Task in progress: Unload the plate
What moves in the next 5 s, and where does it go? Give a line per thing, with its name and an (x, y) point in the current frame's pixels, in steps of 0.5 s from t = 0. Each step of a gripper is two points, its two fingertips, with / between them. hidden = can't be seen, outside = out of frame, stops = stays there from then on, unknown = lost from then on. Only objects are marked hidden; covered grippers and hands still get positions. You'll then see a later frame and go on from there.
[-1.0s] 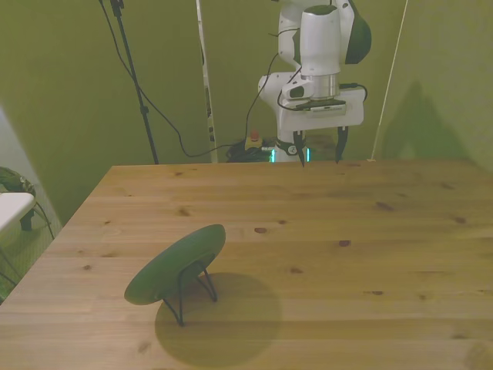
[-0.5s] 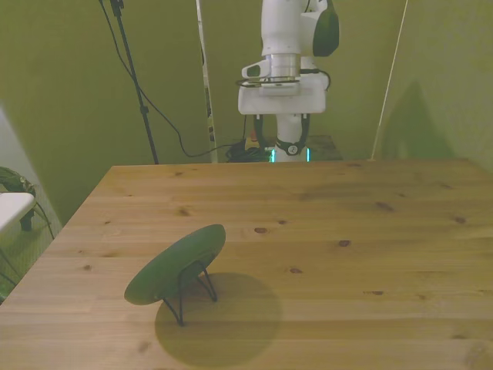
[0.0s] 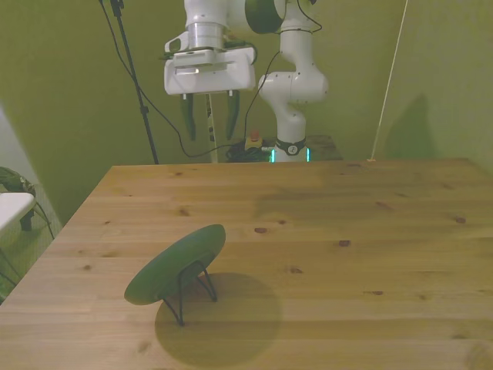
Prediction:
green plate: (176, 264) (176, 264) (176, 264) (176, 264) (176, 264) (176, 264) (176, 264) (176, 264) (174, 264) (172, 263) (218, 254)
gripper: (197, 138)/(230, 137) (165, 156)/(200, 155) (158, 168)/(197, 166) (166, 205)/(212, 203) (188, 220)/(233, 214) (191, 228)/(234, 222) (194, 235)/(238, 228) (201, 233)/(229, 229) (207, 231)/(214, 230) (209, 225)/(209, 225) (220, 169)/(220, 169)

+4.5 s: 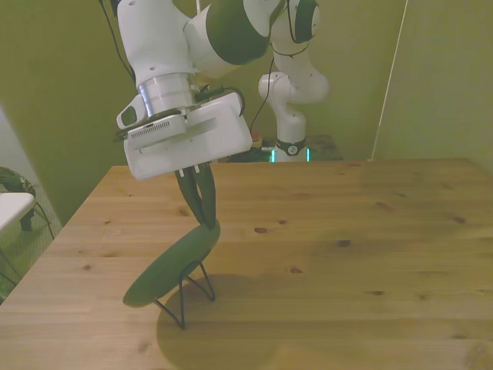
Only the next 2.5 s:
green plate: (172, 263) (218, 254) (265, 245) (293, 268) (287, 289) (280, 295)
gripper: (209, 225)/(209, 225) (220, 169)/(220, 169) (291, 154)/(291, 154) (331, 239)/(331, 239) (344, 276)/(344, 276) (333, 284)/(333, 284)

